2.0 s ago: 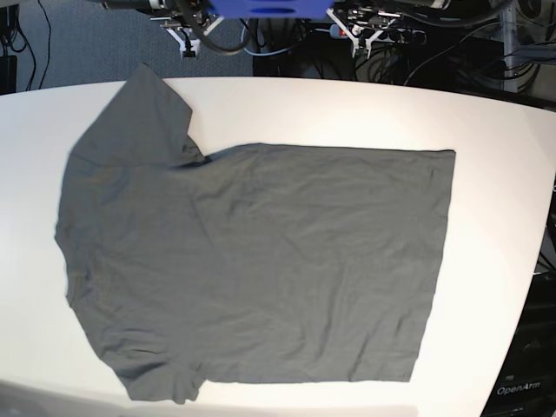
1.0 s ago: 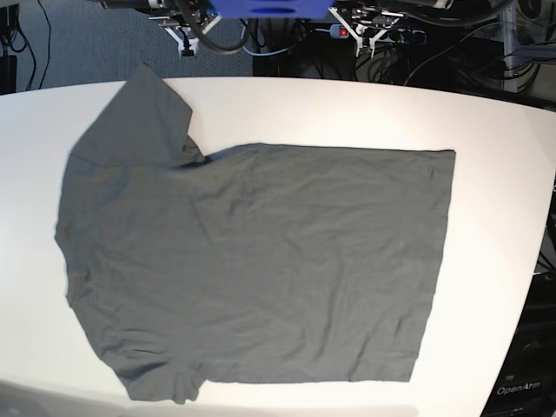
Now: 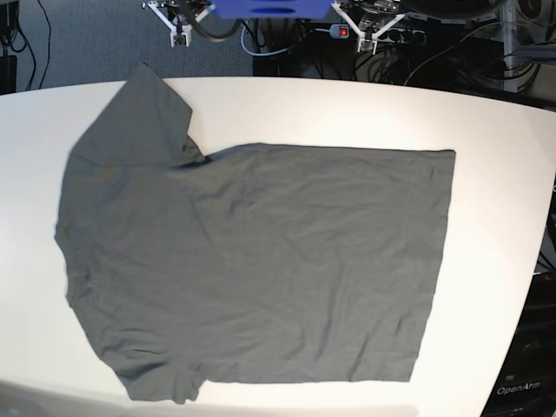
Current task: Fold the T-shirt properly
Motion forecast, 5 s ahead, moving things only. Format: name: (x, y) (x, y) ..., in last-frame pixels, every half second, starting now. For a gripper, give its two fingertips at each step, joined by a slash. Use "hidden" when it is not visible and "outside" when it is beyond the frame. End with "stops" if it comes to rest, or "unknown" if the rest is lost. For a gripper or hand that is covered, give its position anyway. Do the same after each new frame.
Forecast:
left gripper: (173, 47)/(188, 46) (171, 32)/(185, 32) (168, 22)/(182, 21) (166, 15)/(181, 14) outside outside outside outside (158, 8)/(161, 8) (153, 13)/(157, 12) (146, 21)/(151, 19)
right gripper: (359, 52)/(374, 54) (352, 34)/(367, 36) (351, 28)/(363, 30) (348, 20)/(353, 21) (348, 21)/(353, 22) (348, 10)/(353, 11) (348, 15)/(354, 16) (349, 19)/(354, 20) (351, 20)/(356, 21) (355, 18)/(361, 19) (359, 18)/(369, 20)

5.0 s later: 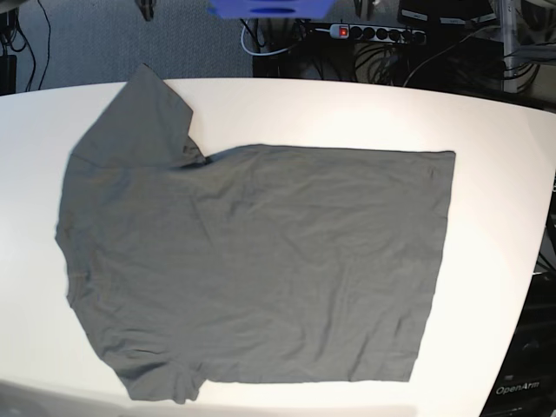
left gripper: (147, 21)/(151, 19) (144, 26)/(149, 24) (148, 35)/(152, 34) (150, 43)/(156, 41) (151, 54)/(162, 51) (151, 73)/(164, 70) (146, 94)/(159, 90) (143, 103)/(157, 100) stops
right gripper: (359, 17)/(368, 19) (361, 29)/(377, 30) (367, 44)/(383, 46) (379, 59)/(396, 61) (394, 75)/(412, 76) (398, 90)/(412, 91) (404, 101)/(419, 102) (411, 115)/(425, 115) (428, 133)/(441, 130) (433, 145)/(446, 139) (435, 149)/(446, 142)

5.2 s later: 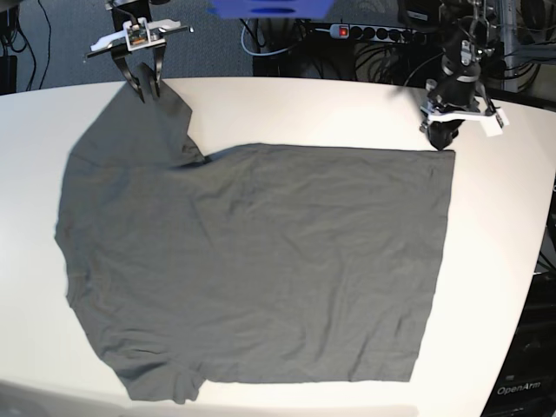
left gripper: (143, 102)/(158, 99) (142, 102)/(156, 98) (143, 102)/(157, 98) (143, 102)/(157, 98) (143, 102)/(157, 98) (143, 102)/(157, 98) (143, 102)/(158, 99) (143, 102)/(158, 99) (155, 92)/(167, 87) (155, 81)/(166, 76) (149, 76)/(161, 70)
right gripper: (439, 150)/(449, 143) (434, 156)/(443, 149) (436, 165)/(446, 159) (431, 168)/(440, 162) (425, 171)/(435, 166) (420, 175)/(429, 169) (421, 177)/(429, 172) stops

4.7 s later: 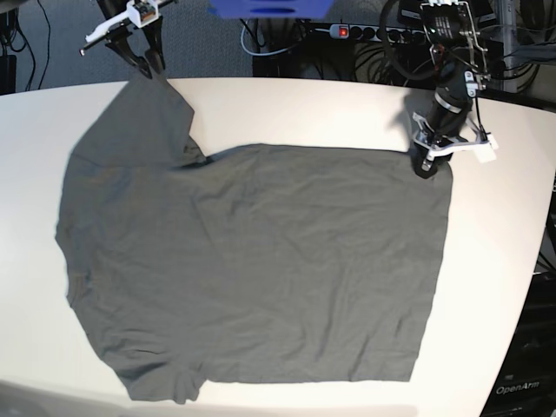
grey T-shirt: (239, 252) (239, 252) (239, 252) (239, 252) (239, 252) (239, 252) (239, 252) (239, 252) (239, 252) (243, 245) (247, 238)
left gripper: (150, 79)/(162, 73) (149, 74)/(160, 68) (149, 74)/(166, 64) (150, 78)/(169, 66) (148, 82)/(167, 69) (144, 85)/(164, 72) (146, 84)/(156, 76) (142, 82)/(149, 76) (137, 85)/(143, 79) (133, 77)/(140, 71) (129, 69)/(136, 63)
right gripper: (423, 179)/(429, 175) (423, 179)/(429, 175) (423, 179)/(429, 175) (423, 179)/(429, 175) (423, 179)/(429, 175) (423, 179)/(429, 175) (423, 179)/(429, 175) (423, 179)/(429, 175) (421, 176)/(427, 173) (428, 165)/(434, 162) (435, 154)/(441, 151)

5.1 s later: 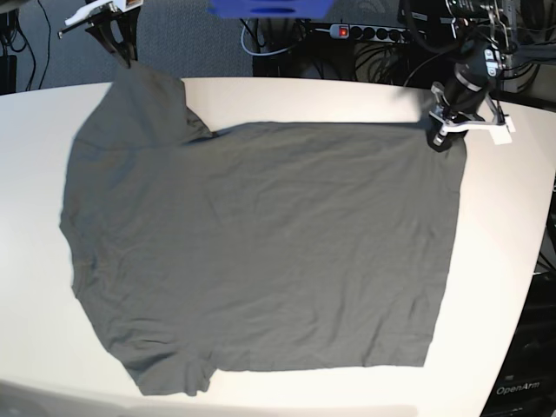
grey T-shirt: (248, 236) (252, 228) (257, 221) (257, 223) (257, 227) (257, 233) (260, 238) (263, 248) (260, 254) (255, 263) (253, 268)
left gripper: (129, 68)/(135, 62) (120, 64)/(127, 57) (112, 60)/(119, 53) (109, 84)/(116, 77) (115, 123)/(122, 116) (115, 166)/(122, 160) (127, 205)/(133, 198) (127, 246)/(133, 240) (131, 242)/(137, 236) (131, 242)/(137, 236) (124, 253)/(130, 247)
right gripper: (436, 152)/(442, 149) (447, 148)/(453, 144) (459, 143)/(465, 140) (460, 155)/(466, 152) (461, 166)/(467, 162) (460, 175)/(466, 172) (460, 175)/(466, 172) (462, 173)/(468, 169) (468, 195)/(474, 191) (475, 231)/(482, 227) (464, 242)/(470, 239)

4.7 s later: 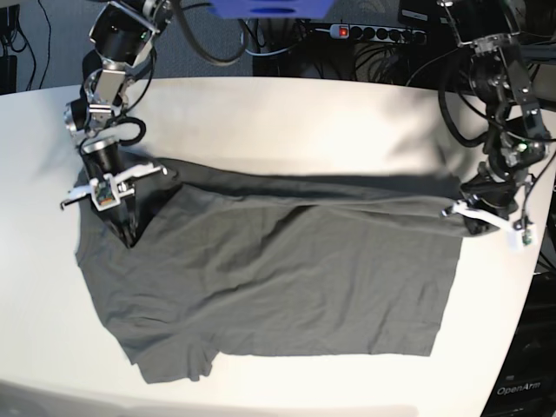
grey T-shirt: (255, 266) (252, 269) (250, 272) stops
left gripper: (129, 248)/(135, 242) (122, 256)/(127, 250) (113, 261)/(118, 255) (98, 255)/(103, 249) (97, 257)/(102, 251) (96, 260)/(101, 254) (97, 265)/(103, 259) (100, 271)/(105, 265) (101, 274)/(106, 268) (101, 273)/(109, 268) (99, 271)/(111, 267)
right gripper: (471, 235)/(477, 232) (460, 245)/(466, 242) (450, 252)/(456, 251) (443, 250)/(449, 249) (445, 251)/(451, 250) (446, 252)/(452, 251) (446, 261)/(452, 260) (447, 269)/(453, 268) (447, 276)/(453, 275) (441, 275)/(454, 276) (434, 270)/(456, 274)

